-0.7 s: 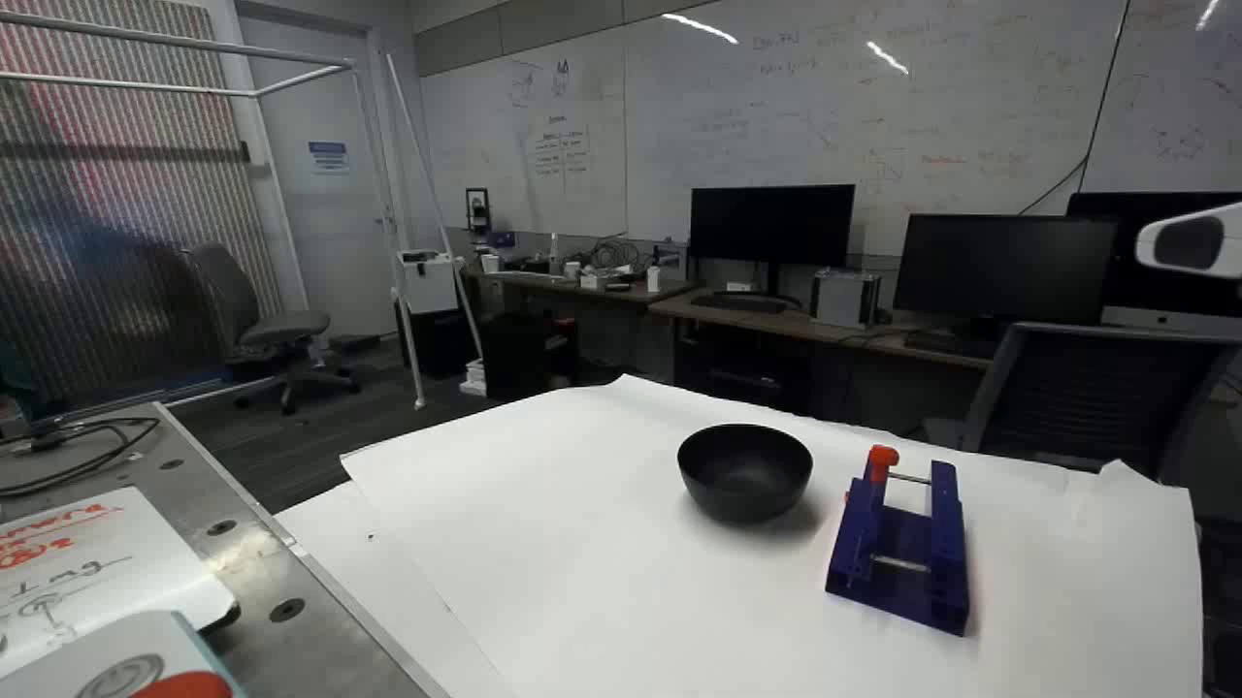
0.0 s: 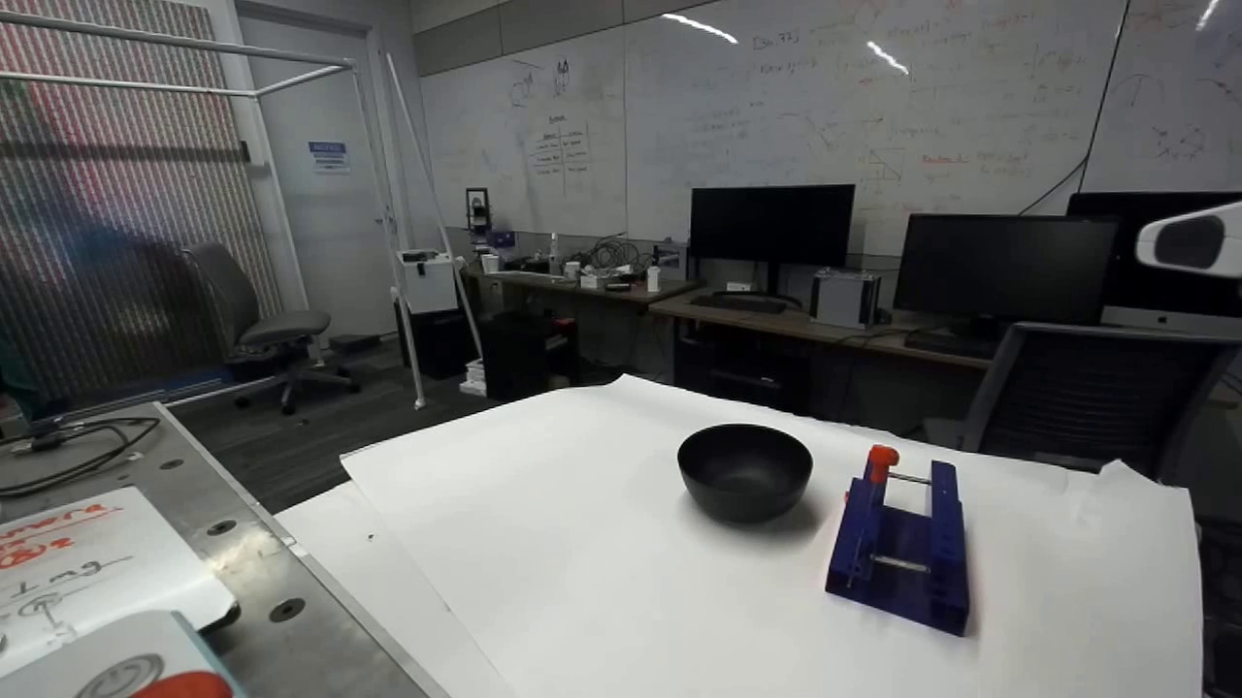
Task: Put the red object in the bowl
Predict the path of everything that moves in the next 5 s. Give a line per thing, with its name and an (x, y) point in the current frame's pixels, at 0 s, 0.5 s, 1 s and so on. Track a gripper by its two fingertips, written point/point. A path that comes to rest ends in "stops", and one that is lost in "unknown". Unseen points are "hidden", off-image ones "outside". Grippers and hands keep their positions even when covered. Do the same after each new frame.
red T-handle hex key: (875, 493) (875, 493) (875, 493) (875, 493) (875, 493) (875, 493) (875, 493) (878, 492) (889, 492) (902, 488) (903, 426)
blue tool rack: (900, 549) (900, 549) (900, 549) (900, 549) (900, 549) (900, 549) (900, 549) (903, 547) (913, 545) (926, 546) (928, 541)
gripper: outside (1221, 551)/(1240, 653) (1019, 425)/(956, 449) (985, 411)/(894, 412) (984, 424)/(891, 421) (936, 432)/(846, 414) (920, 464)/(853, 451) (905, 463)/(883, 458) (949, 472)/(880, 461) (922, 480)/(899, 476) (918, 423)/(896, 420)

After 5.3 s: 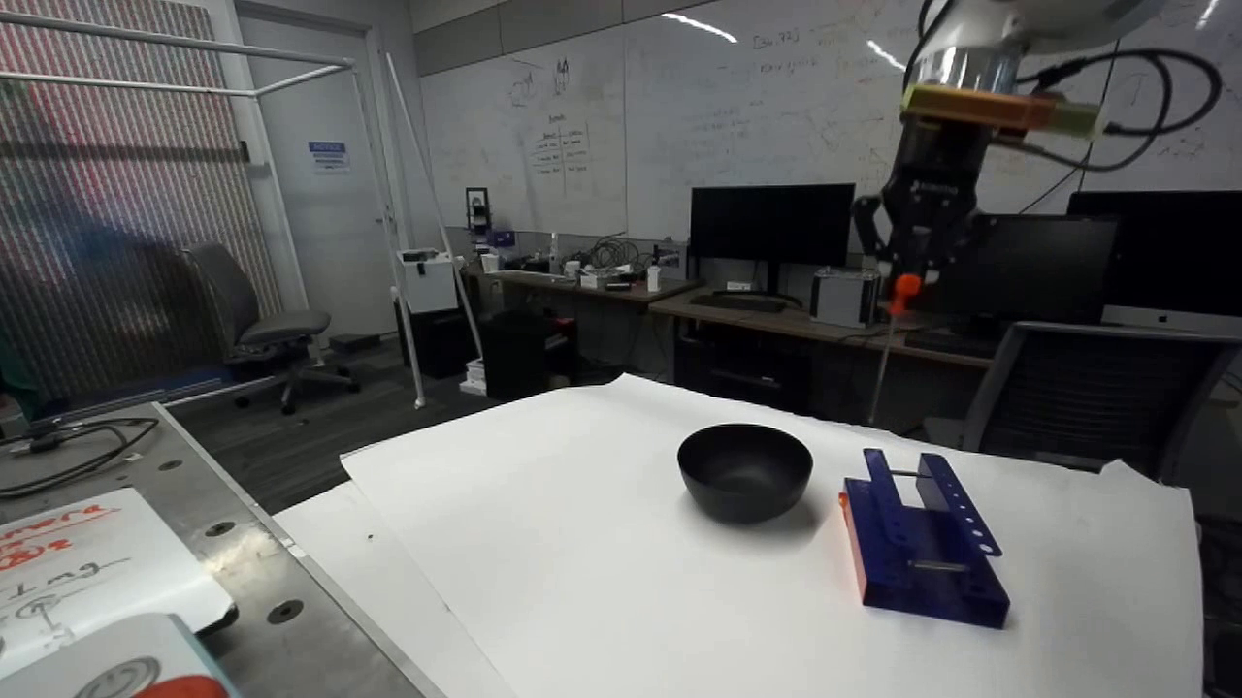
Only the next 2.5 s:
red T-handle hex key: (895, 330) (809, 280) (771, 397) (754, 448) (772, 456) (778, 461)
gripper: (909, 308)/(888, 304) (833, 259)/(817, 250) (789, 405)/(775, 396) (772, 445)/(752, 431) (807, 457)/(755, 421) (870, 431)/(797, 403)

